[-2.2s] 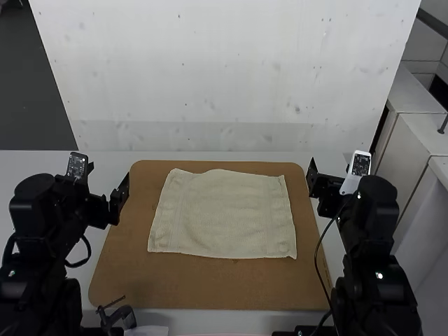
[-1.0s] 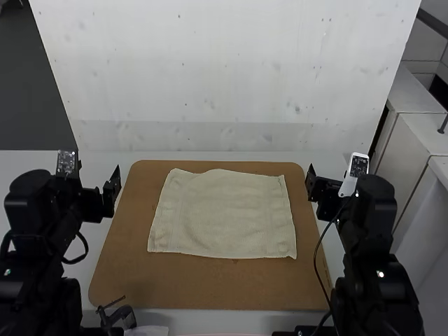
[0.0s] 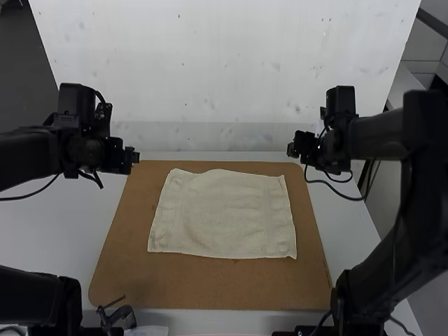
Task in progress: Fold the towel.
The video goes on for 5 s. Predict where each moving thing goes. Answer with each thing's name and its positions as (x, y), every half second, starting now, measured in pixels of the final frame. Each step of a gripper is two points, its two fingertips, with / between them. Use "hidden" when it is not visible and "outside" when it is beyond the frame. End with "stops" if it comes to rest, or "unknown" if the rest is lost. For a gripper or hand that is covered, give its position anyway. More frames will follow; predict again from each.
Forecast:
cream towel: (223, 214) (223, 214) (223, 214) (223, 214) (223, 213) (223, 213) (223, 213) (224, 209) (228, 188) (229, 176) (229, 173)
left gripper: (106, 153)/(139, 157) (111, 151)/(143, 155) (112, 151)/(143, 156) (113, 153)/(143, 157) (133, 166)/(161, 173) (154, 165)/(175, 170) (168, 177)/(181, 181) (172, 173)/(176, 174) (170, 150)/(173, 151) (170, 135)/(174, 137) (170, 134)/(173, 135)
right gripper: (288, 150)/(316, 156) (277, 173)/(299, 176) (272, 180)/(288, 181) (269, 183)/(279, 183) (270, 183)/(273, 183) (270, 183)/(273, 183) (270, 183)/(273, 183) (270, 178)/(274, 178) (275, 153)/(278, 154) (277, 144)/(281, 145) (279, 145)/(283, 146)

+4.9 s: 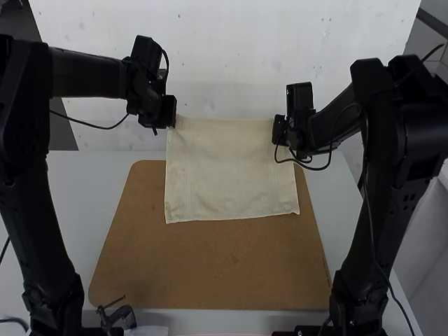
cream towel: (230, 169) (229, 182) (229, 190) (229, 194) (228, 196) (229, 200) (230, 203) (231, 206) (233, 206) stops
left gripper: (171, 126)/(174, 127) (167, 155)/(171, 156) (165, 173)/(168, 174) (164, 184)/(168, 185) (162, 192)/(166, 193) (161, 191)/(169, 194) (159, 190)/(171, 195) (156, 186)/(172, 192) (146, 162)/(168, 167) (135, 138)/(164, 142) (135, 135)/(164, 139)
right gripper: (279, 140)/(282, 141) (282, 160)/(285, 161) (286, 175)/(290, 176) (289, 175)/(293, 176) (291, 178)/(296, 179) (287, 178)/(296, 180) (283, 178)/(297, 180) (280, 179)/(298, 182) (285, 189)/(300, 193) (290, 199)/(302, 204) (292, 200)/(298, 202)

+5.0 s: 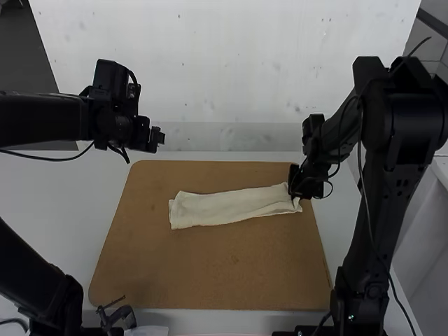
cream towel: (236, 207) (250, 205) (265, 202) (275, 201) (269, 201) (263, 200) (261, 200) stops
left gripper: (135, 134)/(165, 139) (134, 138)/(164, 142) (134, 141)/(164, 145) (133, 144)/(163, 148) (132, 145)/(162, 149) (131, 146)/(161, 150) (130, 146)/(160, 151) (131, 148)/(161, 152) (131, 149)/(161, 152) (130, 147)/(160, 151) (128, 144)/(159, 148)
right gripper: (293, 200)/(298, 202) (292, 195)/(297, 196) (291, 189)/(296, 191) (286, 184)/(291, 185) (269, 180)/(274, 180) (252, 176)/(257, 176) (243, 200)/(248, 199) (237, 197)/(242, 196) (237, 180)/(247, 180) (274, 137)/(299, 142) (306, 139)/(337, 147)

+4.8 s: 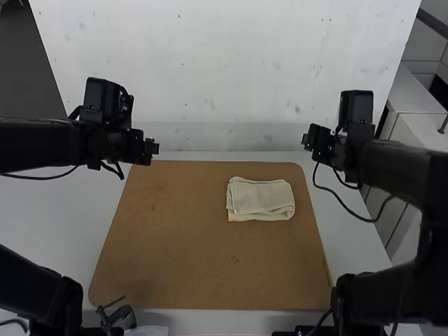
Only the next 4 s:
left gripper: (128, 145)/(159, 148) (128, 144)/(159, 148) (114, 128)/(149, 133) (89, 111)/(128, 116) (43, 118)/(89, 116) (30, 127)/(77, 123) (59, 149)/(101, 149) (79, 160)/(118, 163) (83, 159)/(120, 163)
right gripper: (303, 140)/(331, 148) (311, 136)/(346, 145) (304, 142)/(338, 147) (299, 148)/(332, 151) (299, 147)/(332, 150) (301, 146)/(334, 150) (302, 150)/(335, 154) (302, 155)/(335, 160) (302, 158)/(335, 163)

